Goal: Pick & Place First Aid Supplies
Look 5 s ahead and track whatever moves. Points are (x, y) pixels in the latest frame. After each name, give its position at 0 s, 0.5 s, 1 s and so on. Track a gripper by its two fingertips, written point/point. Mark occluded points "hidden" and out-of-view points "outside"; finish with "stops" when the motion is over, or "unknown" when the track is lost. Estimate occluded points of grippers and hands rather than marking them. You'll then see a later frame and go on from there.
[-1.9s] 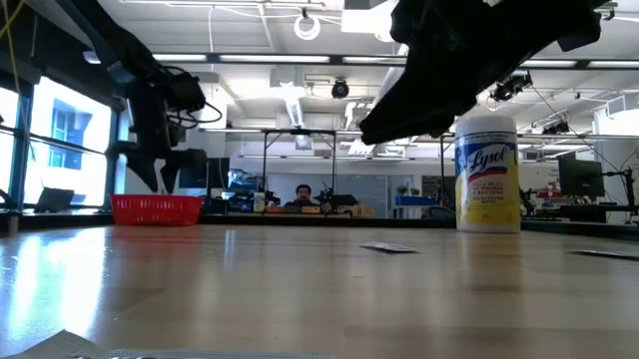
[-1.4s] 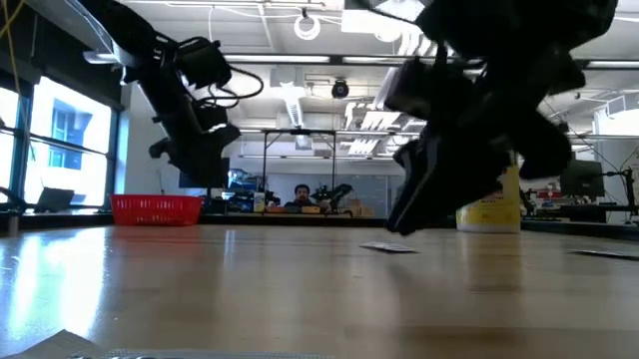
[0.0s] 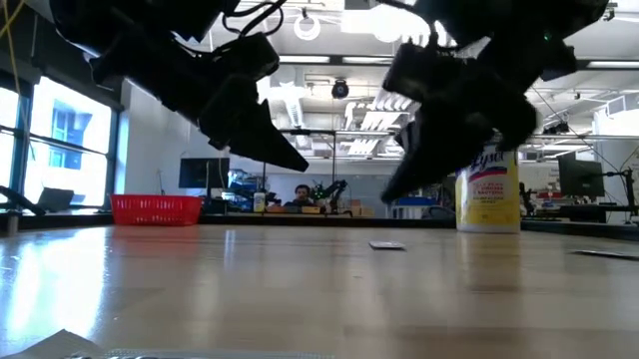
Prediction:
small first aid packet: (387, 245) (386, 244) (370, 243) (354, 199) (341, 180) (334, 197) (278, 186) (209, 169) hidden hidden hidden
robot's left gripper: (305, 167)/(308, 168) (308, 163)/(312, 163) (319, 186)/(321, 186) (336, 182)/(335, 185) (349, 182)/(348, 190) (338, 193)/(338, 193) (295, 174)/(295, 174) (202, 156)/(202, 156) (171, 180)/(172, 180) (166, 199)/(177, 194) (164, 172)/(178, 168)
robot's right gripper: (385, 202)/(384, 202) (395, 254)/(391, 251) (392, 275)/(392, 274) (372, 215)/(372, 216) (334, 169)/(335, 169) (334, 166)/(335, 170) (342, 43)/(344, 67) (369, 74)/(371, 92) (403, 89)/(401, 104) (406, 86)/(405, 101) (587, 206)/(584, 207)

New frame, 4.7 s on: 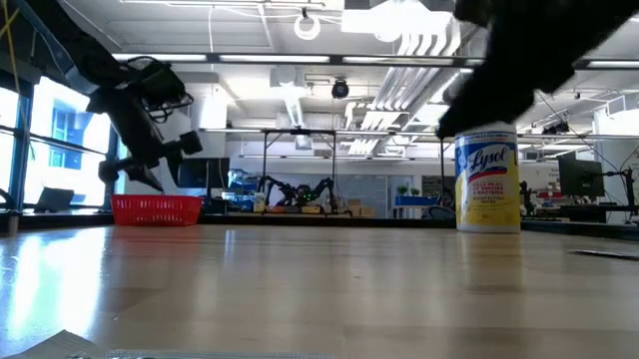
robot's left gripper: (165, 187)/(179, 183) (193, 159)/(206, 153) (214, 141)/(225, 135) (210, 161)/(221, 158) (212, 179)/(223, 177) (213, 178)/(224, 176) (221, 177)/(233, 174) (226, 189)/(238, 186) (231, 188)/(243, 185) (236, 181)/(248, 177) (236, 181)/(248, 177)
robot's right gripper: (442, 125)/(440, 137) outside outside outside outside outside outside (583, 218)/(591, 230) outside/(629, 249) outside/(637, 250) outside/(633, 278)

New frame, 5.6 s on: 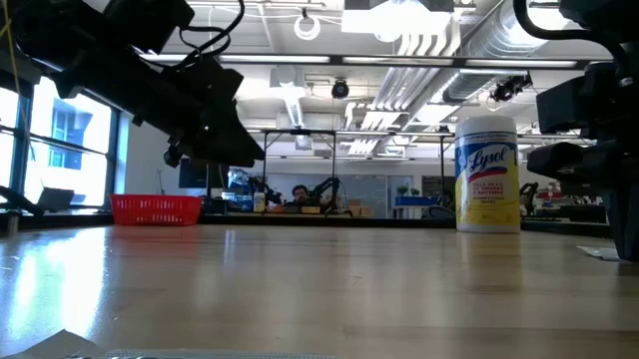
white and orange packet: (606, 253) (598, 253) (591, 253) (583, 253) (583, 253) (582, 253) (572, 248) (541, 222) (502, 170) (463, 118) (443, 100)
robot's left gripper: (255, 164)/(265, 158) (257, 163)/(267, 156) (257, 163)/(267, 157) (257, 163)/(267, 157) (256, 163)/(266, 156) (257, 163)/(267, 156) (257, 163)/(267, 157) (290, 164)/(298, 156) (402, 129)/(410, 128) (435, 95)/(440, 100) (437, 92)/(441, 96)
robot's right gripper: (637, 279)/(637, 279) (598, 223)/(597, 223) outside/(618, 255) (628, 251)/(604, 248) (629, 252)/(603, 248) (624, 267)/(596, 262) (586, 267)/(581, 266) (545, 216)/(544, 216) (463, 107)/(463, 107) (434, 74)/(434, 74) (422, 68)/(422, 68)

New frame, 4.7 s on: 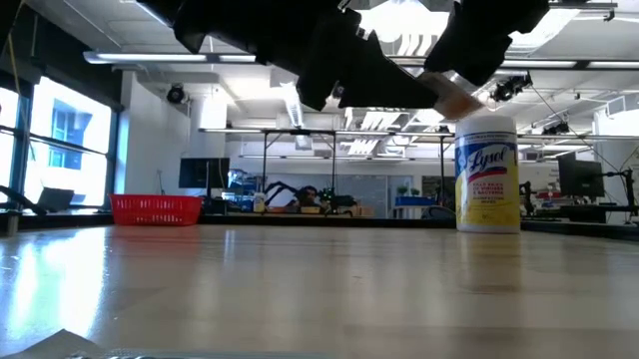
white and orange packet: (447, 97) (440, 103) (396, 143) (275, 145) (200, 160) (176, 182) hidden hidden hidden hidden hidden
white printed packet: (180, 356) (180, 356) (180, 356) (180, 356) (180, 356) (180, 356) (180, 356) (180, 356) (180, 356) (201, 346) (223, 337)
robot's left gripper: (433, 94)/(438, 100) (437, 96)/(438, 96) (395, 130)/(395, 130) (276, 136)/(276, 136) (193, 140)/(193, 140) (181, 188)/(181, 188) (166, 193)/(176, 193) (175, 158)/(186, 157) (167, 158)/(161, 145) (161, 135)/(70, 91) (194, 310)/outside
robot's right gripper: (427, 70)/(427, 70) (420, 68)/(420, 68) (411, 44)/(405, 60) (445, 68)/(433, 94) (453, 82)/(439, 112) (446, 103)/(431, 134) (451, 98)/(437, 134) (451, 100)/(434, 133) (444, 100)/(427, 130) (432, 93)/(419, 123) (459, 65)/(441, 102)

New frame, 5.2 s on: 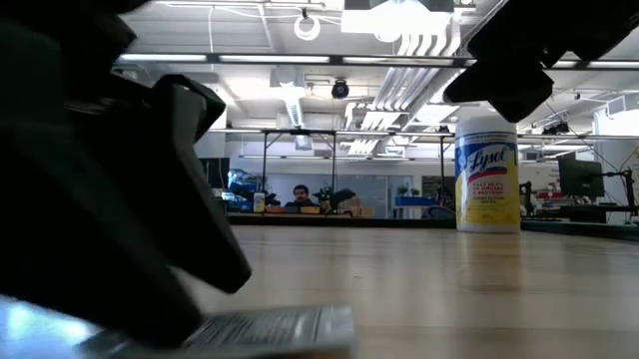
white printed packet: (232, 333) (318, 253) (312, 245) (312, 245) (317, 245) (322, 244) (302, 222) (245, 189) (193, 172) hidden hidden
robot's left gripper: (232, 305)/outside (284, 269)/(287, 290) (302, 212)/(308, 224) (287, 224)/(286, 234) (296, 243)/(288, 254) (301, 260)/(297, 265) (296, 253)/(296, 254) (244, 172)/(244, 172) (179, 180)/(179, 180) (160, 198)/(167, 200) (181, 150)/(189, 145)
robot's right gripper: (469, 54)/(449, 94) (468, 46)/(449, 89) (461, 81)/(445, 115) (434, 93)/(423, 119) (421, 91)/(413, 116) (414, 90)/(410, 114) (419, 86)/(413, 114) (429, 76)/(423, 108) (425, 69)/(420, 101) (422, 59)/(419, 95) (397, 75)/(399, 103)

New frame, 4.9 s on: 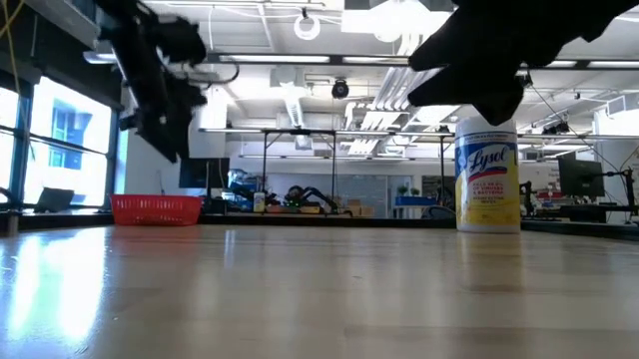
robot's left gripper: (176, 161)/(187, 160) (40, 140)/(21, 126) outside outside outside outside (15, 198)/outside outside outside outside outside
robot's right gripper: (410, 67)/(409, 99) (371, 92)/(378, 114) (369, 93)/(374, 114) (366, 91)/(372, 113) (361, 90)/(368, 111) (363, 91)/(369, 113) (358, 95)/(364, 115) (358, 94)/(364, 115) (358, 96)/(365, 115) (363, 92)/(368, 112) (363, 91)/(368, 112)

